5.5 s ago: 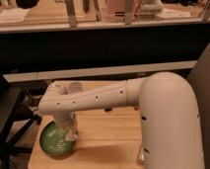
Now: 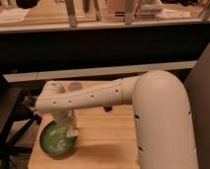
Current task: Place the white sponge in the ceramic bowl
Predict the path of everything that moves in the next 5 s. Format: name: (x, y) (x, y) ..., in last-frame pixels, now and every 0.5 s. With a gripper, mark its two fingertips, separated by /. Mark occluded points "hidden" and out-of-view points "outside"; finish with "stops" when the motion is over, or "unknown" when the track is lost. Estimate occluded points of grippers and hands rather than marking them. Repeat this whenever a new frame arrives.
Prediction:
white sponge: (72, 132) (72, 132) (72, 131) (72, 131) (72, 130) (72, 130) (72, 130) (72, 129) (72, 129) (71, 129) (64, 132)
robot's right gripper: (75, 128)/(72, 128) (75, 127)/(72, 128) (75, 127)/(72, 128) (75, 127)/(71, 127) (76, 126)/(71, 127) (76, 126)/(71, 127) (76, 125)/(71, 126) (77, 125)/(70, 126) (76, 124)/(70, 126) (74, 124)/(72, 125) (66, 127)/(65, 127)

